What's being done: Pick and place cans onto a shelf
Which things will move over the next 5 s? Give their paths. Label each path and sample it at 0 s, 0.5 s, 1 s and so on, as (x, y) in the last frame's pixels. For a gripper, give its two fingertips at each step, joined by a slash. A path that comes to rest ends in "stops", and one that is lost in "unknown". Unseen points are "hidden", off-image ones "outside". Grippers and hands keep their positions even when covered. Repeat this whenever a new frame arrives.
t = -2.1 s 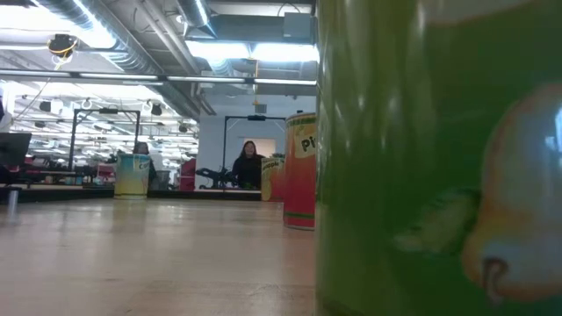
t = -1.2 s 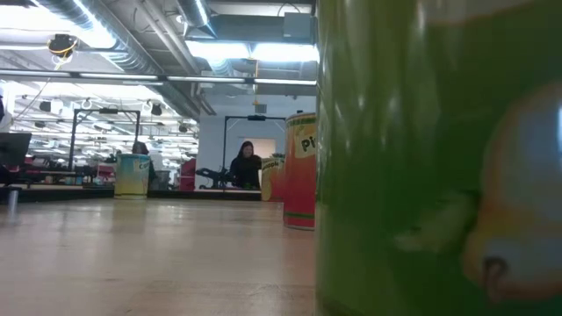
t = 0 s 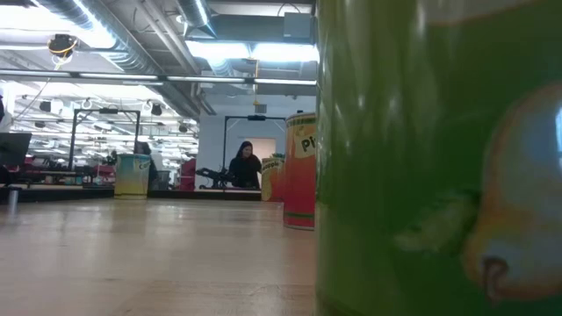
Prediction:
robot's right gripper: (509, 137)/(489, 138) (497, 147)/(479, 147) (493, 162)/(477, 162) (475, 162)/(474, 162) (468, 144)/(468, 144) (453, 90)/(453, 90) (436, 49)/(436, 49) (421, 71)/(421, 71) (395, 96)/(395, 96) (393, 98)/(393, 98) (392, 92)/(392, 92)

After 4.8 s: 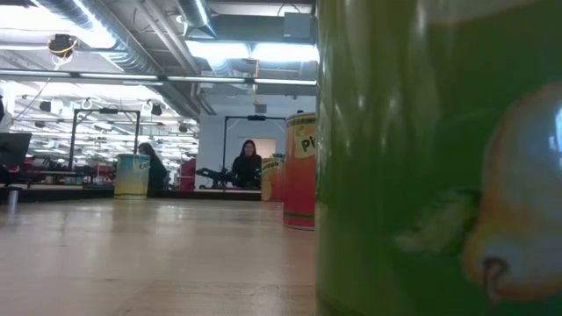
robot's left gripper: outside outside outside outside outside outside outside (213, 2)/(213, 2) (214, 15)/(214, 15) stops
robot's right gripper: (393, 98)/(393, 98) (388, 81)/(388, 81) (389, 82)/(389, 82) (387, 90)/(387, 90) (387, 90)/(387, 90) (376, 52)/(376, 52) (403, 56)/(403, 57) (400, 102)/(400, 102) (397, 105)/(397, 105) (388, 107)/(388, 107) (385, 105)/(385, 105)

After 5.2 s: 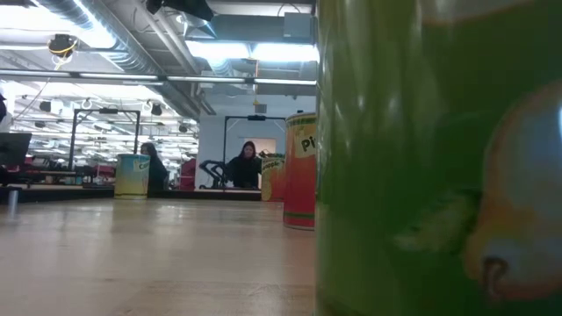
robot's left gripper: (213, 18)/(213, 18) (213, 18)/(213, 18) (213, 18)/(213, 18) (213, 18)/(213, 18) (211, 29)/(215, 25) (222, 57)/(225, 53) (164, 106)/(170, 105) (146, 127)/(152, 127) (140, 148)/(146, 149) (140, 149)/(146, 150) (144, 150)/(150, 150)
robot's right gripper: (388, 106)/(388, 106) (383, 106)/(383, 106) (393, 106)/(393, 106) (378, 103)/(378, 103) (359, 61)/(359, 61) (355, 9)/(355, 9) (357, 11)/(357, 11) (359, 13)/(359, 13) (363, 16)/(363, 16) stops

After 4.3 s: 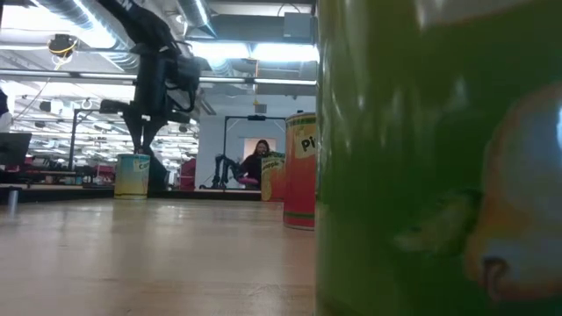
blue and yellow carrot can: (132, 176) (132, 176) (132, 176) (132, 176) (131, 166) (160, 149) (197, 157) (230, 166) (241, 175) stops
robot's left gripper: (140, 148)/(145, 149) (144, 150)/(150, 150) (144, 156)/(150, 157) (142, 160)/(145, 161) (136, 154)/(136, 154) (176, 116)/(176, 116) (226, 112)/(226, 112) (233, 130)/(233, 130) (248, 128)/(249, 126) (240, 50)/(241, 47) outside
robot's right gripper: (364, 17)/(364, 17) (364, 17)/(364, 17) (364, 17)/(364, 17) (364, 17)/(364, 17) (364, 17)/(364, 17) (364, 17)/(364, 17) (364, 17)/(364, 17) (365, 17)/(365, 17) (366, 18)/(366, 18) (361, 1)/(361, 1) (326, 27)/(326, 27)

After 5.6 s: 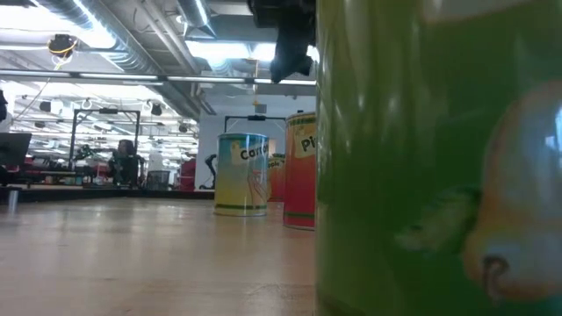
blue and yellow carrot can: (241, 175) (241, 175) (241, 175) (241, 175) (245, 173) (259, 159) (269, 121) (283, 83) hidden hidden hidden
robot's right gripper: (272, 77)/(273, 86) (246, 119)/(251, 125) (247, 142)/(252, 147) (248, 153)/(251, 155) (249, 152)/(249, 152) (259, 132)/(259, 132) (273, 99)/(273, 99) (294, 60)/(294, 60) (330, 61)/(330, 61) (342, 80)/(342, 80) (349, 94)/(349, 94)

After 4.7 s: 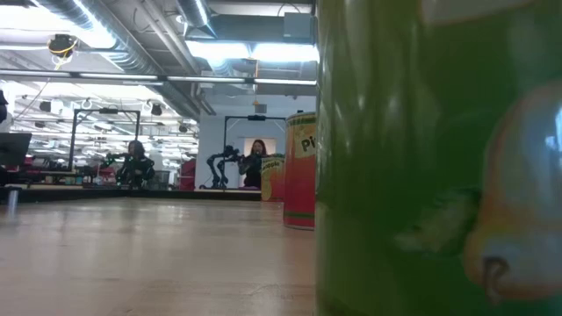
robot's left gripper: outside outside outside outside (166, 2)/(166, 1) stops
robot's right gripper: (347, 90)/(347, 90) (350, 95)/(351, 96) (343, 78)/(344, 79) (331, 47)/(331, 47) (336, 88)/(336, 88) (334, 113)/(334, 113) (310, 106)/(310, 106) (321, 110)/(321, 110) (334, 112)/(334, 112) (341, 115)/(341, 115) (346, 114)/(346, 114)

